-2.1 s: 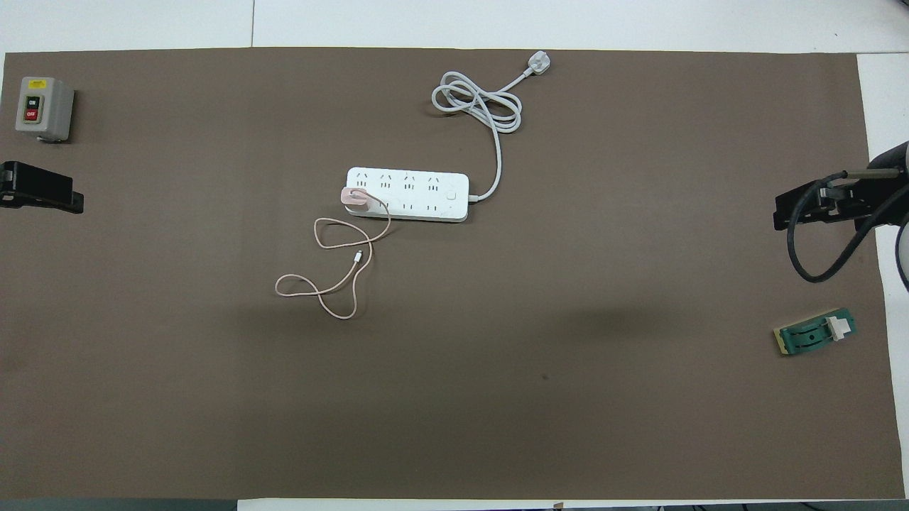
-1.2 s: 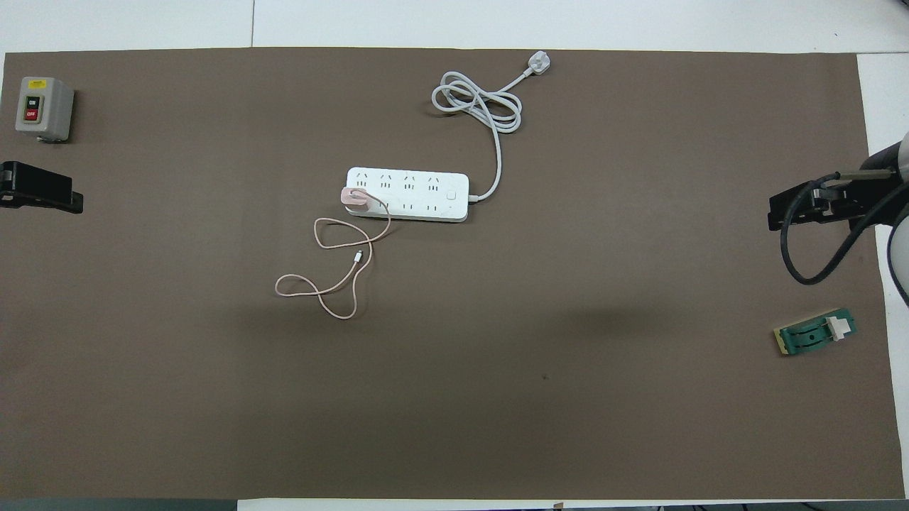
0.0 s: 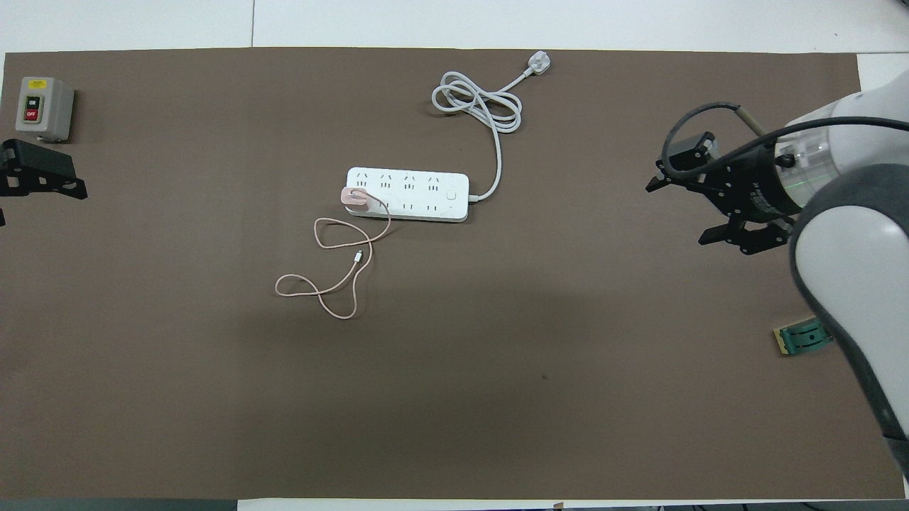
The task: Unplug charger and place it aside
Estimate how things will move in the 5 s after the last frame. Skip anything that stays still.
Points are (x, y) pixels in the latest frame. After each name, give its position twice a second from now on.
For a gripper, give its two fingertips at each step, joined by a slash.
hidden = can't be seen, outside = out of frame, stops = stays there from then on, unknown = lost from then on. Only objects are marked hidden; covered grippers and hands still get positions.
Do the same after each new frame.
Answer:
robot's left gripper: (76, 189)/outside (129, 172)/(76, 231) (216, 157)/(194, 222) (289, 144)/(285, 201) (333, 151)/(330, 203) (348, 153)/(345, 204) (368, 166)/(364, 215) (357, 175)/(353, 225) (352, 178)/(348, 226) (353, 184)/(349, 224) (355, 193)/(353, 209)
robot's right gripper: (701, 235)/(652, 187) (568, 236)/(541, 180) (511, 226)/(498, 171) (475, 222)/(468, 170) (471, 219)/(465, 170) (453, 230)/(446, 183) (454, 227)/(448, 180) (457, 224)/(449, 176) (457, 219)/(450, 172) (449, 219)/(443, 171) (447, 218)/(441, 173)

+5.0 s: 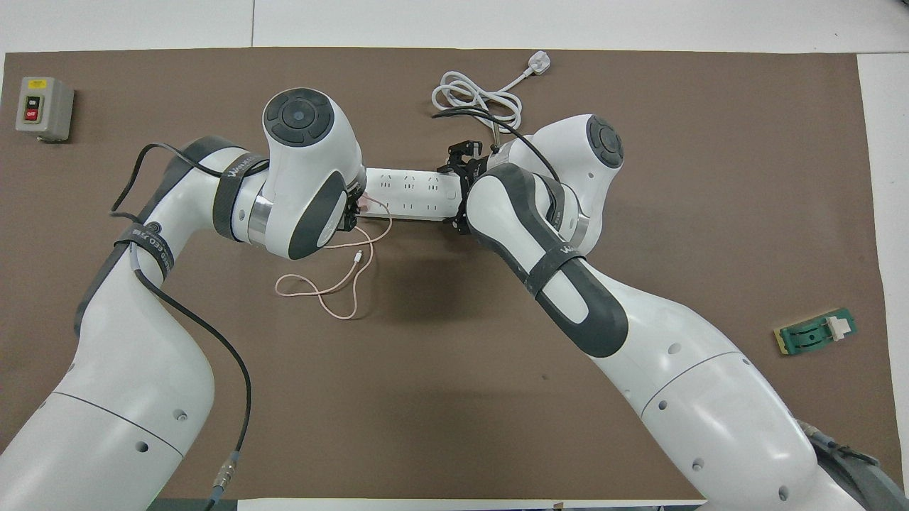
pink charger with cable: (354, 197) (354, 197) (348, 196) (310, 197) (232, 221) (163, 254) (120, 271) (88, 266) (90, 262) (75, 273) (138, 271)
robot's left gripper: (355, 193)/(353, 210) (355, 193)/(353, 209) (351, 190)/(349, 207) (314, 189)/(306, 207) (239, 219)/(220, 232) (176, 250)/(155, 261) (116, 286)/(91, 296) (109, 258)/(85, 264) (92, 254)/(73, 258) (87, 270)/(75, 272) (146, 266)/(137, 268)
robot's right gripper: (447, 218)/(441, 173) (446, 218)/(441, 173) (446, 218)/(441, 173) (446, 218)/(441, 173) (447, 219)/(439, 172) (479, 215)/(459, 169) (579, 209)/(541, 169) (640, 212)/(591, 179) (721, 200)/(660, 176) (729, 206)/(666, 183) (745, 234)/(679, 218)

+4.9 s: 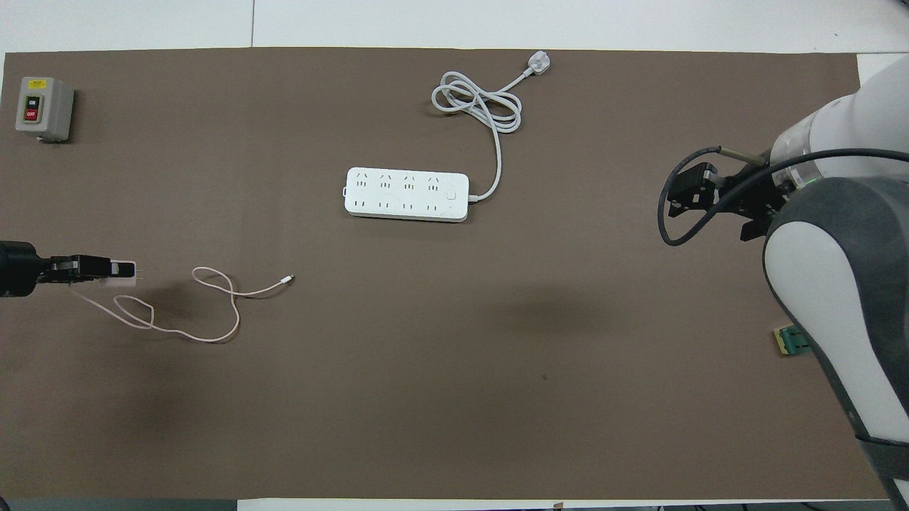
pink charger with cable: (119, 273) (164, 272) (167, 282) (168, 288) (162, 295) stops
robot's left gripper: (128, 269)/(119, 271) (182, 267)/(174, 269) (168, 279)/(162, 279) (163, 283)/(156, 283) (140, 279)/(117, 277) (36, 245)/outside (14, 223)/outside (6, 212)/outside (43, 227)/outside (60, 232)/outside (78, 226)/outside
robot's right gripper: (740, 231)/(675, 209) (759, 231)/(693, 219) (757, 228)/(691, 216) (767, 228)/(700, 217) (785, 227)/(718, 214) (790, 225)/(722, 213) (838, 213)/(769, 199) (860, 205)/(790, 197) stops

